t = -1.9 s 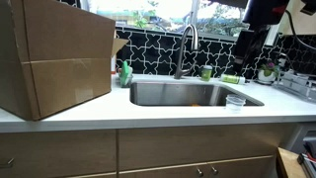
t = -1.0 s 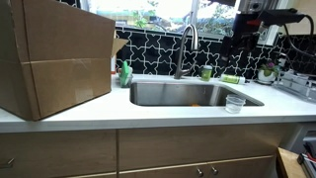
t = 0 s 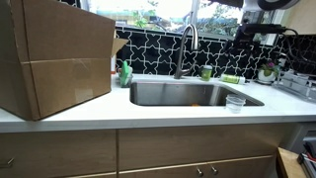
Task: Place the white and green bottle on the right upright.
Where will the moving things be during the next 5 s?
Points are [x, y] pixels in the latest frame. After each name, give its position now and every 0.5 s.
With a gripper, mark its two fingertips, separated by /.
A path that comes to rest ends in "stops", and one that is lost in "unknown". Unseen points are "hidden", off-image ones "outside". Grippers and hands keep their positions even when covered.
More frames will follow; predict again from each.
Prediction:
gripper: [245, 62]/[228, 62] [244, 65]/[227, 64] [243, 73]/[228, 70] [244, 73]/[231, 70] [242, 74]/[231, 70] [241, 76]/[234, 71] [243, 75]/[237, 70] [241, 76]/[236, 71] [239, 79]/[235, 74] [237, 82]/[234, 77] [236, 81]/[234, 78]

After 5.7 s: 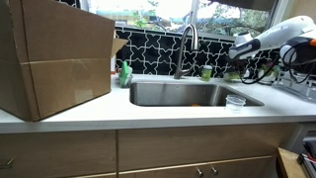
white and green bottle: [236, 76] [236, 72] [235, 71] [233, 70] [229, 68] [228, 68] hidden hidden hidden hidden [225, 72]
gripper: [241, 77]/[237, 73] [242, 72]/[236, 69] [241, 72]/[235, 69] [239, 69]/[233, 67] [235, 66]/[228, 64] [234, 66]/[227, 65] [232, 67]/[225, 66] [229, 68]/[221, 67] [229, 69]/[220, 69] [234, 67]/[222, 67] [235, 66]/[222, 64]

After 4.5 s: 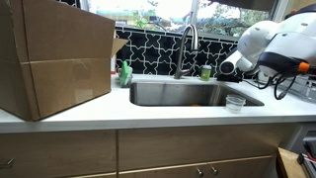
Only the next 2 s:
gripper: [234, 68]/[222, 67] [235, 66]/[223, 65] [236, 65]/[225, 62] [245, 61]/[233, 59] [248, 57]/[235, 54]

